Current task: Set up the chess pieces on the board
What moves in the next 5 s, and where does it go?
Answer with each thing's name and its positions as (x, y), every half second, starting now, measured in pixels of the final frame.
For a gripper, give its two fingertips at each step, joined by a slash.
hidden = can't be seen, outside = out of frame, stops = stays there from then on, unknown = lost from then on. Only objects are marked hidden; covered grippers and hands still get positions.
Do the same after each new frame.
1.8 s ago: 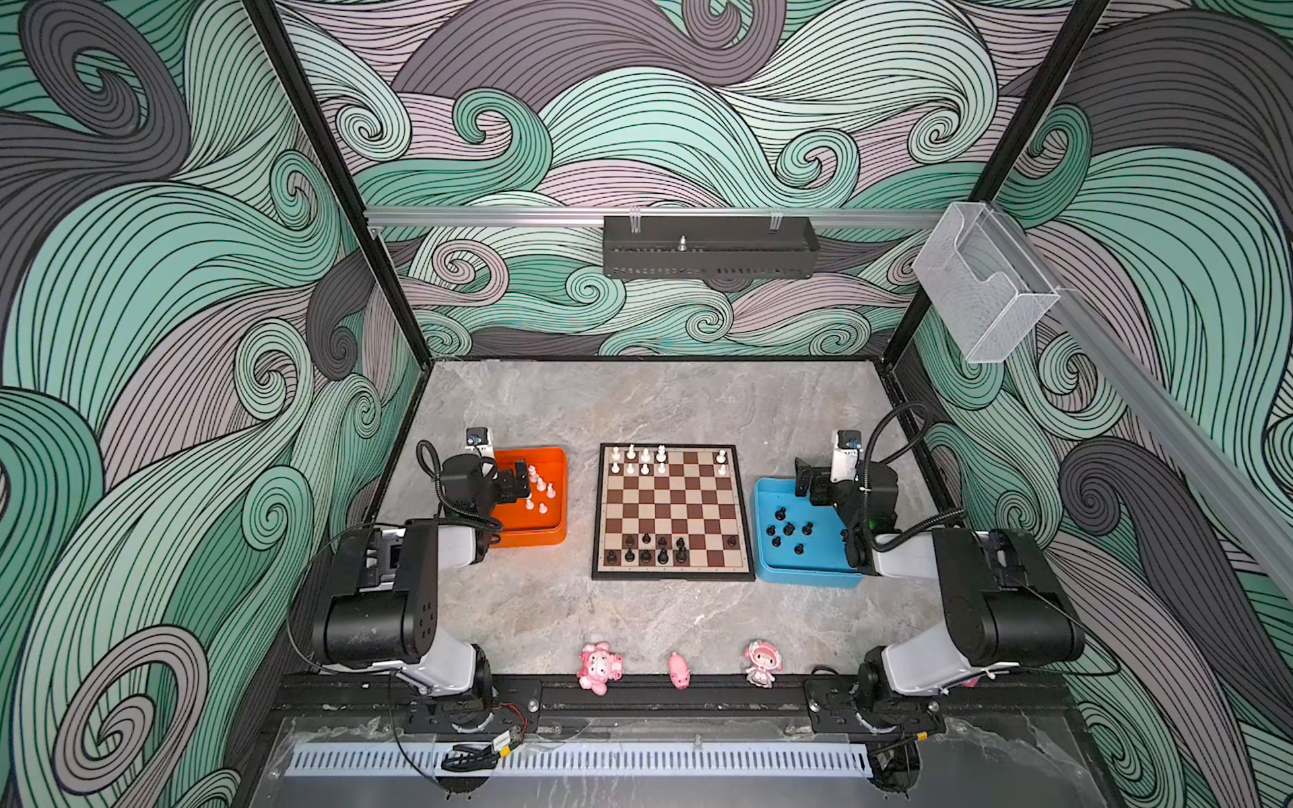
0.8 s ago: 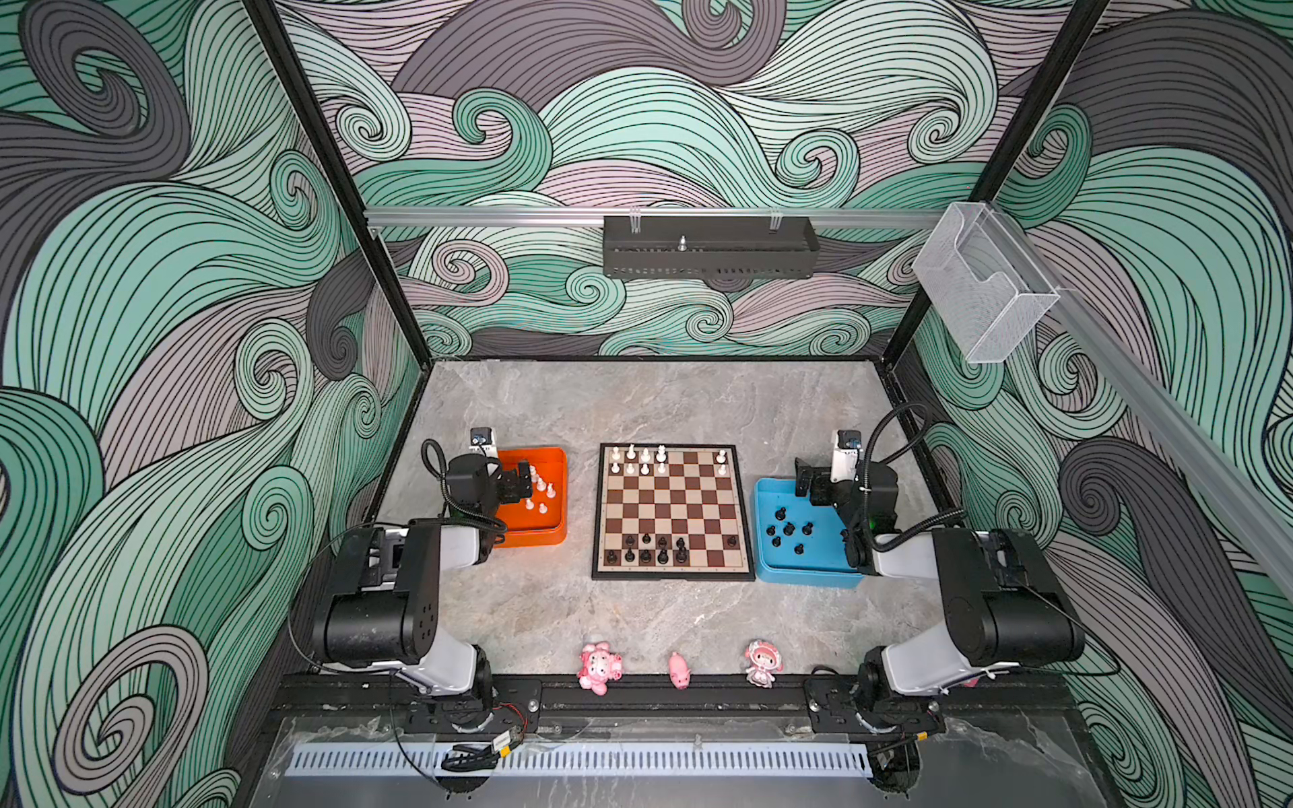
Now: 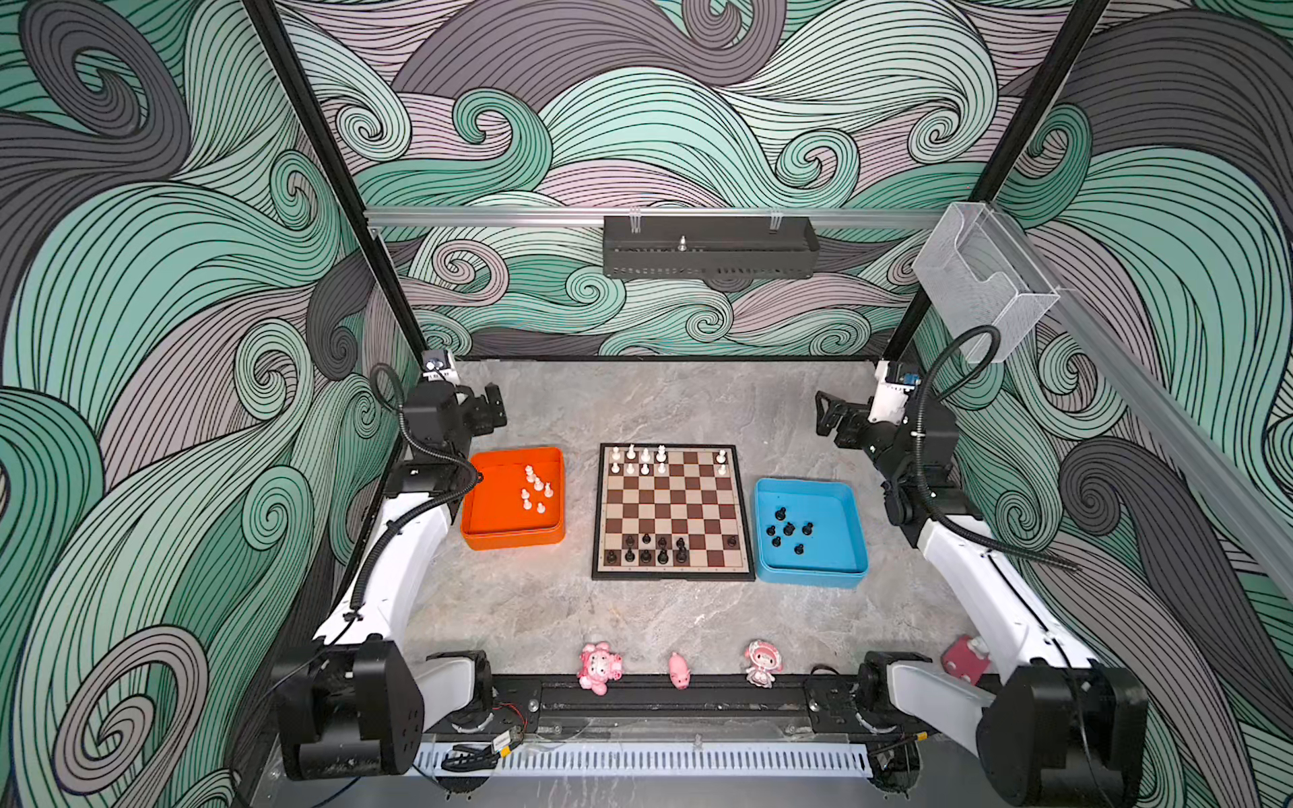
black chess piece: (808, 527) (808, 527) (808, 527) (808, 527) (808, 527) (808, 527) (808, 527) (808, 526) (810, 520) (786, 515) (748, 536)
robot's left gripper: (437, 396)/(492, 387) (539, 372)/(583, 381) (575, 407)/(614, 412) stops
robot's right gripper: (818, 395)/(867, 400) (803, 453)/(853, 464) (799, 514)/(842, 522) (802, 519)/(830, 523) (803, 518)/(825, 521) (804, 522)/(821, 525) (805, 522)/(817, 524) (804, 524)/(815, 526) (805, 526)/(812, 527) (790, 491)/(796, 491) (737, 537)/(743, 536)

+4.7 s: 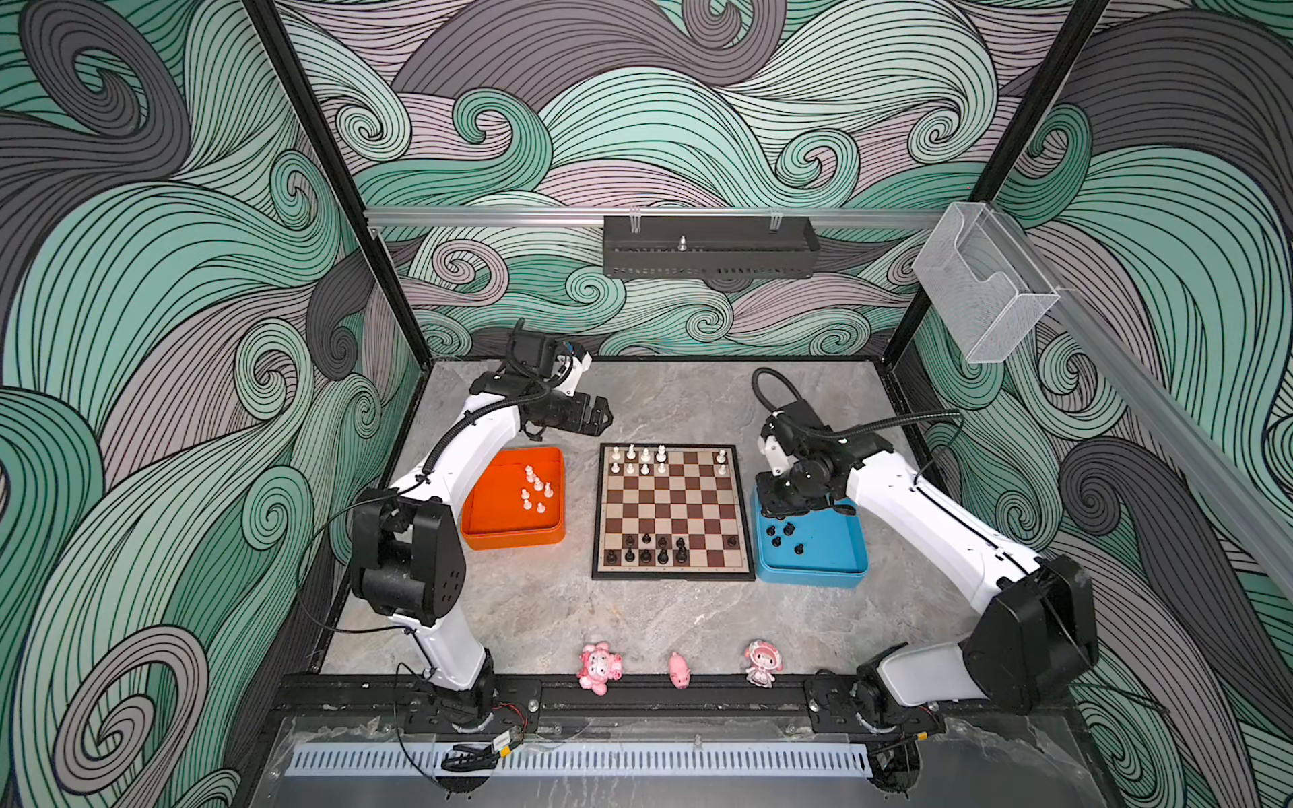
black chess piece: (770, 513) (733, 551) stops
robot's right gripper: (763, 508)/(770, 507) (733, 549)/(740, 547) (731, 549)/(738, 548) (732, 551)/(739, 550) (732, 552)/(739, 551) (730, 551)/(738, 551) (730, 552)/(738, 551) (730, 551)/(740, 551) (729, 547)/(741, 546) (725, 523)/(741, 522) (752, 482)/(802, 485)

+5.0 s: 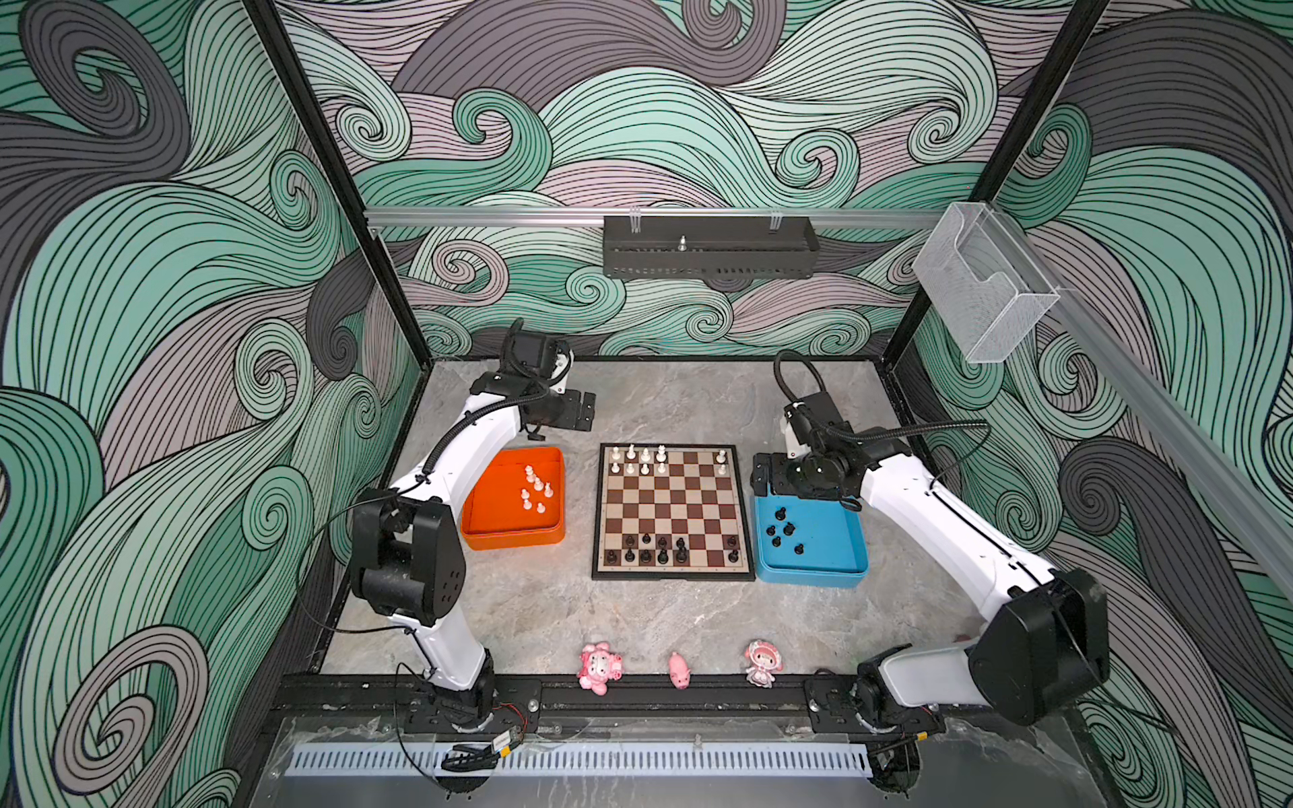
robot's left gripper: (547, 410)/(592, 415) (478, 434)/(524, 418) (503, 464)/(537, 451) (508, 466)/(536, 456) (518, 473)/(541, 466) stops

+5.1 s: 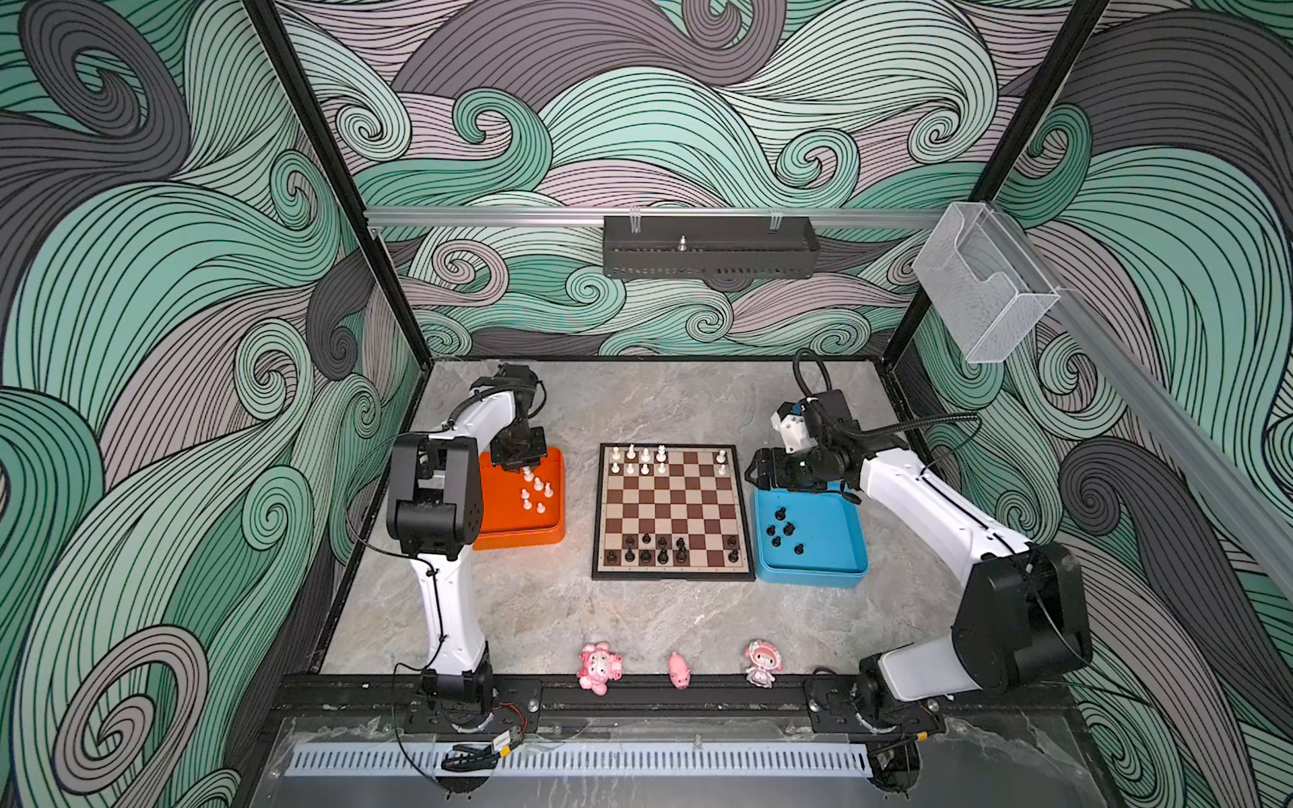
white chess piece: (527, 473) (527, 473) (527, 473) (544, 454) (580, 428) (661, 437) (677, 445) stops
robot's left gripper: (520, 472)/(533, 469) (523, 473)/(531, 471) (523, 475)/(532, 474) (539, 453)/(547, 452) (580, 418)/(588, 419) (660, 432)/(669, 435) (673, 434)/(682, 438) stops

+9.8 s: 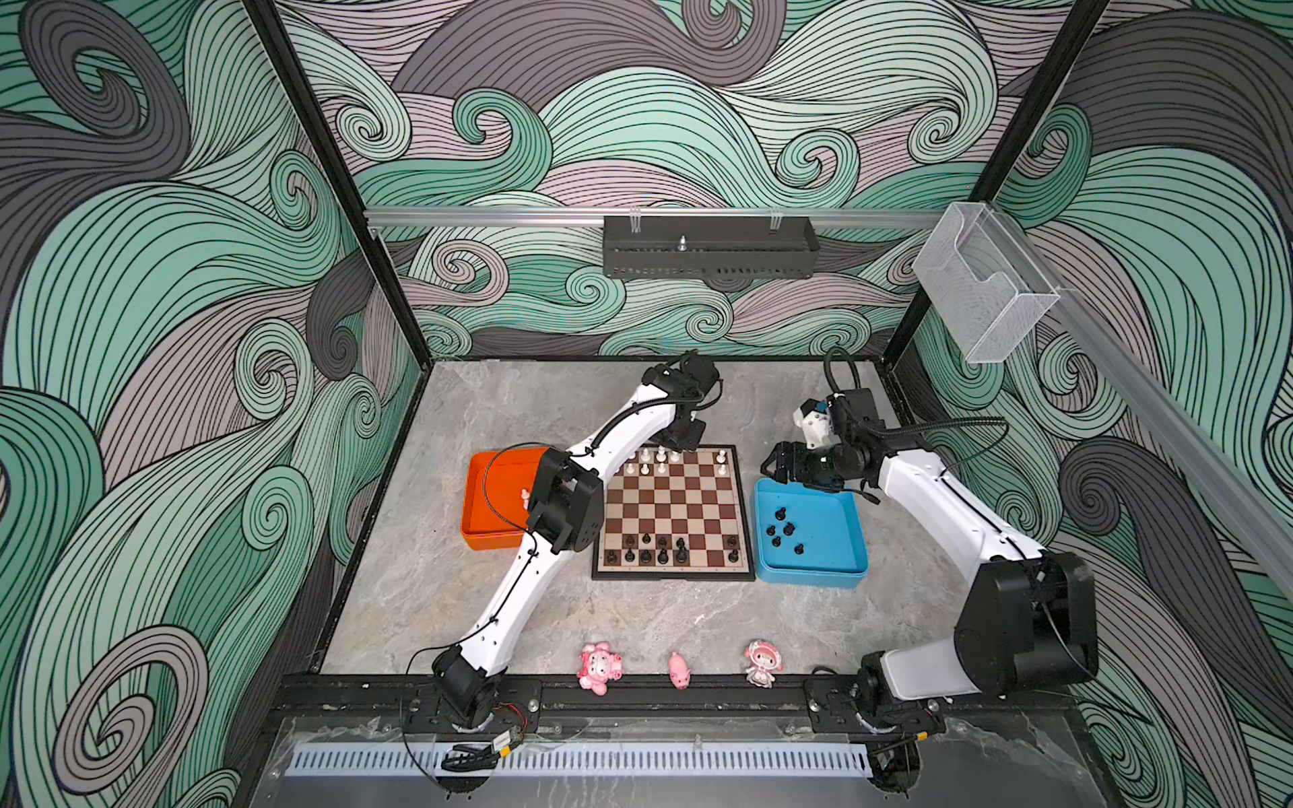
robot's left gripper: (674, 444)/(677, 446) (673, 444)/(676, 445) (672, 444)/(680, 447) (666, 431)/(694, 440) (621, 383)/(669, 393) (513, 427)/(561, 423) (503, 431)/(550, 423) stops
robot's right gripper: (762, 469)/(796, 477) (762, 470)/(795, 477) (762, 470)/(795, 477) (761, 471)/(799, 479) (781, 459)/(828, 470) (783, 510)/(817, 516) (776, 511)/(799, 515) (776, 505)/(790, 507) (777, 508)/(786, 510) (782, 507)/(788, 507) (750, 496)/(756, 495)

